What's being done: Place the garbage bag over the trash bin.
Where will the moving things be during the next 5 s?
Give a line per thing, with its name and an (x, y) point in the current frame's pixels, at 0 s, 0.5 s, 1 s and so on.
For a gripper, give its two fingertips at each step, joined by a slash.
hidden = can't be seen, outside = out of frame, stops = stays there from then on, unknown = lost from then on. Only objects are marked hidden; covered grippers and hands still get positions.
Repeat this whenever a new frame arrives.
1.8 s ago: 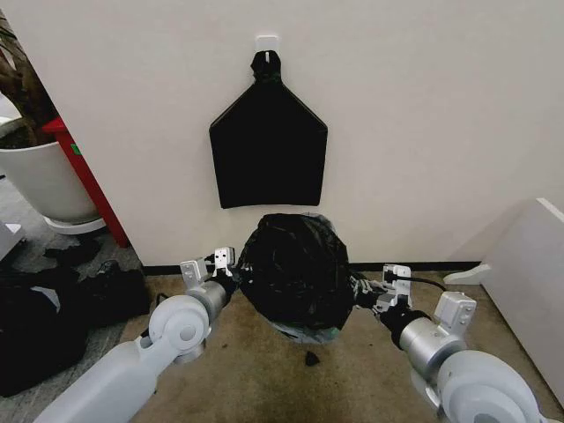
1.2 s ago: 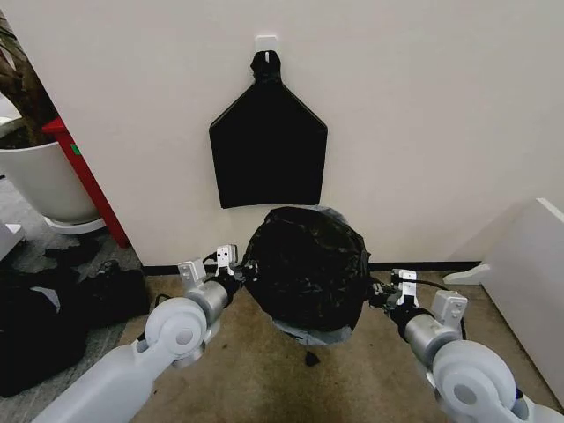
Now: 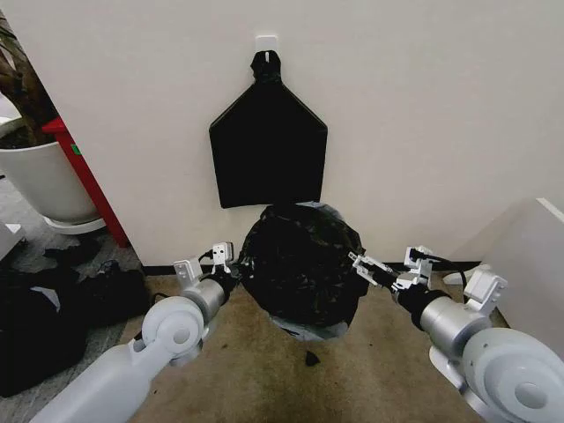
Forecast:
black garbage bag: (302, 264) (303, 264) (304, 264) (305, 263) (303, 261) (302, 260) (306, 258) (300, 257) (291, 257) (297, 259) (305, 261)
round light trash bin: (304, 271) (305, 271) (305, 271) (306, 270) (305, 269) (304, 267) (308, 266) (302, 265) (293, 264) (299, 266) (306, 266)
robot's left gripper: (257, 252)/(257, 252) (257, 252)/(257, 252) (257, 252)/(257, 252) (258, 250)/(258, 250) (256, 250)/(256, 250) (255, 249)/(255, 249) (258, 247)/(258, 247) (251, 250)/(252, 250) (246, 259)/(247, 259) (254, 260)/(254, 260) (260, 259)/(260, 259)
robot's right gripper: (376, 262)/(348, 250) (380, 264)/(353, 250) (377, 260)/(352, 243) (378, 263)/(355, 245) (376, 258)/(355, 238) (379, 261)/(358, 242) (378, 272)/(356, 255) (397, 267)/(374, 252) (377, 277)/(354, 277) (379, 272)/(353, 269) (393, 281)/(366, 275)

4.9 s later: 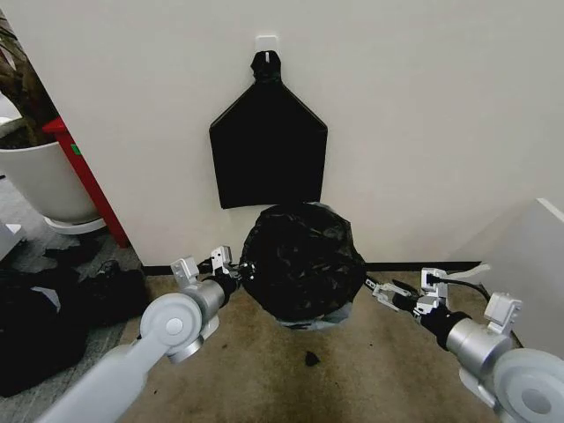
black garbage bag: (303, 261) (315, 261) (312, 259) (312, 257) (317, 260) (310, 264) (296, 269) (307, 289) (313, 295) (314, 292) (314, 289)
round light trash bin: (304, 266) (313, 267) (310, 264) (311, 262) (317, 264) (310, 266) (296, 270) (306, 288) (313, 293) (314, 289) (314, 287)
robot's left gripper: (259, 259)/(259, 259) (265, 259)/(265, 259) (258, 257)/(258, 257) (263, 255)/(263, 255) (272, 255)/(273, 255) (272, 256)/(272, 255) (255, 256)/(255, 256) (267, 272)/(267, 272) (274, 274)/(275, 274) (274, 265)/(274, 265) (274, 265)/(274, 265)
robot's right gripper: (391, 279)/(364, 274) (407, 292)/(381, 283) (416, 264)/(396, 249) (391, 270)/(371, 257) (394, 289)/(371, 278) (411, 291)/(388, 279) (410, 250)/(383, 241) (306, 266)/(284, 274) (307, 284)/(304, 284) (325, 296)/(325, 296) (299, 281)/(299, 280)

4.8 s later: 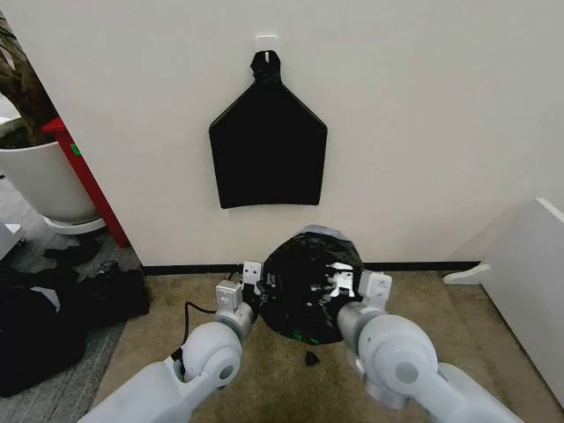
black garbage bag: (312, 288) (318, 289) (320, 287) (318, 286) (319, 286) (319, 285) (320, 288) (322, 292) stops
robot's right gripper: (310, 282)/(310, 282) (302, 276)/(302, 276) (311, 275)/(311, 275) (299, 274)/(299, 274) (303, 274)/(303, 274) (307, 274)/(307, 274) (300, 272)/(300, 272) (303, 272)/(303, 272) (298, 274)/(298, 274) (304, 281)/(304, 281) (300, 274)/(300, 274)

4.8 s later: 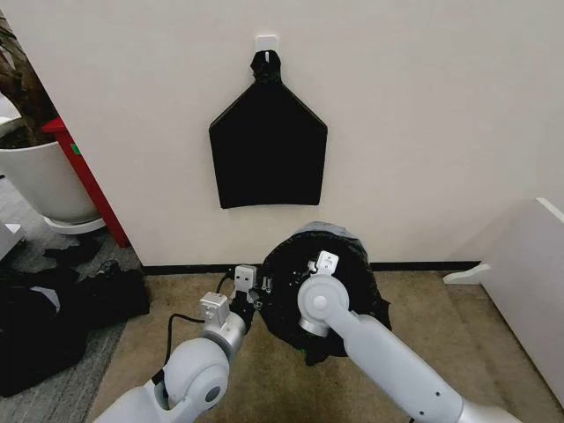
black garbage bag: (322, 295) (321, 296) (320, 295) (319, 291) (321, 287) (320, 287) (321, 287) (320, 283) (316, 278) (313, 273) (300, 266)
round light trash bin: (319, 289) (319, 290) (318, 289) (317, 286) (318, 281) (317, 280) (318, 280) (317, 277) (312, 274) (308, 271) (297, 266)
robot's left gripper: (271, 265)/(272, 265) (272, 267)/(272, 267) (270, 267)/(270, 267) (269, 260)/(270, 260) (270, 256)/(271, 256) (270, 258)/(271, 258) (271, 259)/(271, 259) (269, 253)/(270, 253) (271, 255)/(271, 255) (264, 256)/(264, 256) (248, 260)/(248, 260)
robot's right gripper: (300, 277)/(300, 277) (303, 273)/(303, 273) (292, 276)/(292, 276) (294, 280)/(294, 280) (307, 276)/(306, 276) (308, 265)/(308, 265) (298, 266)/(298, 266) (299, 277)/(299, 277) (297, 262)/(297, 262) (284, 262)/(284, 262) (292, 246)/(292, 246)

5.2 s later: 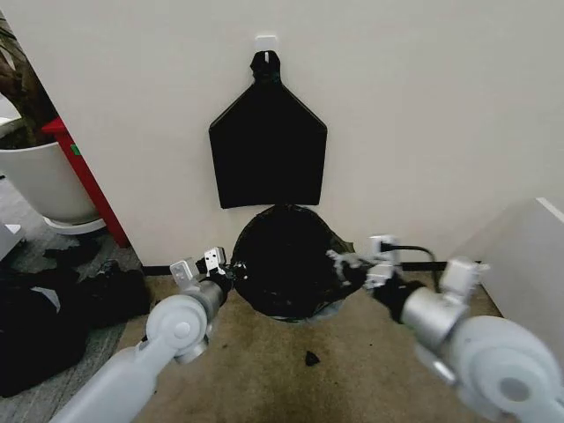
black garbage bag: (293, 262) (298, 263) (304, 263) (306, 264) (308, 264) (302, 267) (302, 276) (306, 283) (312, 289) stops
round light trash bin: (291, 264) (296, 267) (302, 270) (306, 271) (308, 271) (304, 273) (301, 277) (306, 277) (314, 281) stops
robot's left gripper: (246, 260)/(247, 260) (256, 277)/(256, 276) (260, 282)/(260, 282) (265, 279)/(266, 278) (270, 280)/(271, 279) (262, 276)/(262, 276) (255, 260)/(255, 260) (269, 245)/(269, 245) (274, 245)/(274, 245) (280, 252)/(280, 252) (273, 248)/(273, 248)
robot's right gripper: (320, 244)/(320, 244) (369, 289)/(361, 287) (358, 303)/(345, 285) (361, 329)/(343, 312) (360, 337)/(340, 320) (357, 324)/(336, 312) (406, 261)/(392, 247) (399, 242)/(383, 236) (376, 247)/(357, 243) (388, 248)/(371, 239) (388, 248)/(371, 238)

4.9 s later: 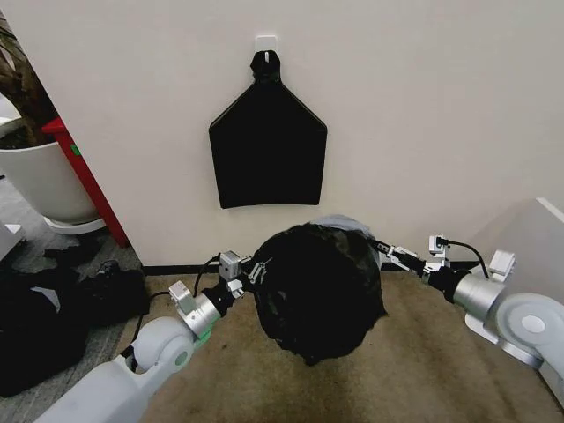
black garbage bag: (318, 291) (309, 286) (299, 281) (299, 296) (299, 316) (297, 328) (298, 326) (301, 322) stops
round light trash bin: (319, 285) (309, 284) (299, 284) (298, 301) (298, 324) (297, 337) (298, 335) (301, 330) stops
robot's left gripper: (277, 248)/(277, 248) (263, 253)/(263, 253) (256, 271)/(256, 271) (259, 282)/(259, 282) (257, 305)/(258, 305) (253, 319)/(254, 319) (257, 325)/(258, 325) (253, 323)/(263, 320) (247, 312)/(274, 305) (238, 273)/(269, 263) (179, 220)/(215, 234)
robot's right gripper: (389, 250)/(371, 241) (395, 232)/(377, 223) (378, 234)/(347, 236) (359, 236)/(326, 241) (370, 244)/(338, 243) (376, 246)/(343, 244) (379, 249)/(346, 245) (379, 251)/(347, 246) (377, 255)/(345, 250) (388, 255)/(355, 249) (408, 268)/(368, 272)

